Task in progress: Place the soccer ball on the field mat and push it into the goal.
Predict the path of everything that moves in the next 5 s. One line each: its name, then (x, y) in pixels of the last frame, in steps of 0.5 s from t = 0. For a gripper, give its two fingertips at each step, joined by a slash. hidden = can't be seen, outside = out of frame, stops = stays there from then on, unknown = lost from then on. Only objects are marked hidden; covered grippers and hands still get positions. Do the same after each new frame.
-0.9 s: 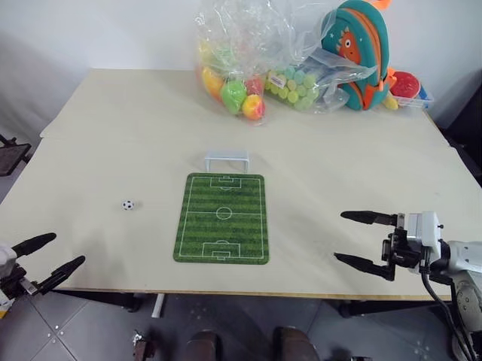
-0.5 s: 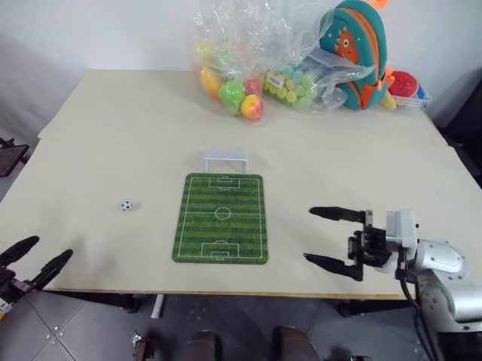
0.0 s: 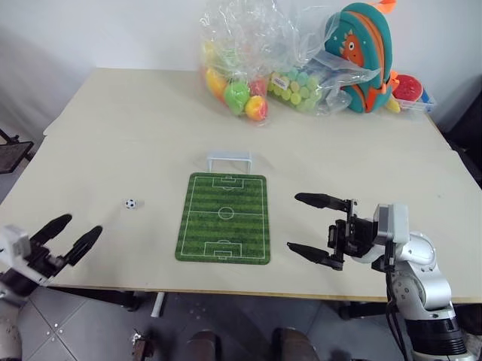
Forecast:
small black-and-white soccer ball: (128, 205) (128, 205) (132, 202) (161, 204) (217, 244) (226, 243) (227, 241) (224, 242) (225, 242) (227, 242) (223, 191)
left gripper: (72, 216)/(102, 228) (108, 200)/(134, 211) (128, 197)/(142, 204) (163, 199)/(169, 209) (222, 239)/(221, 252) (231, 237)/(229, 259) (227, 230)/(225, 257) (204, 218)/(203, 244) (216, 238)/(216, 252) (229, 247)/(229, 252) (204, 232)/(204, 237)
right gripper: (294, 196)/(287, 244) (294, 205)/(286, 250) (297, 206)/(288, 250) (309, 212)/(303, 258) (323, 242)/(325, 292) (317, 240)/(317, 288) (312, 239)/(310, 285) (311, 239)/(308, 286) (319, 240)/(316, 286) (328, 241)/(325, 286) (336, 215)/(319, 252)

